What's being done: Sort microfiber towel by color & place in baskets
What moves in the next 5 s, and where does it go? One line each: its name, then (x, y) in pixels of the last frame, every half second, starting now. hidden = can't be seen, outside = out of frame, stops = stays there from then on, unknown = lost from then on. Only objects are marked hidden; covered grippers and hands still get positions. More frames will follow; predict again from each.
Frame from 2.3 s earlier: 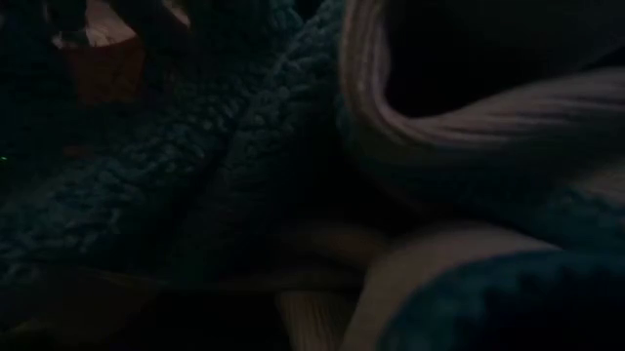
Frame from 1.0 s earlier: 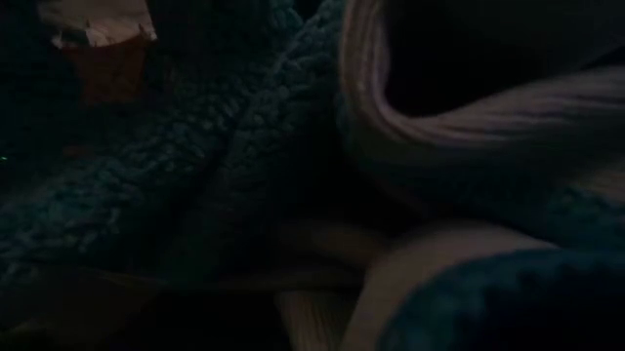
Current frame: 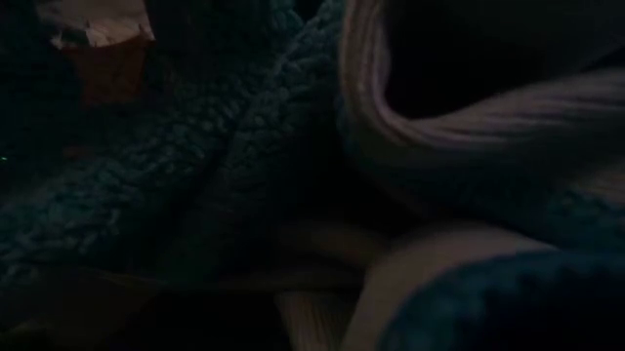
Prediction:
teal fluffy microfiber towel: (161, 141) (161, 141) (161, 141) (161, 141) (170, 147) (192, 162) (200, 168) stops
gray towel with blue trim: (472, 179) (472, 179) (472, 179) (472, 179) (474, 185) (479, 201) (481, 211) stops

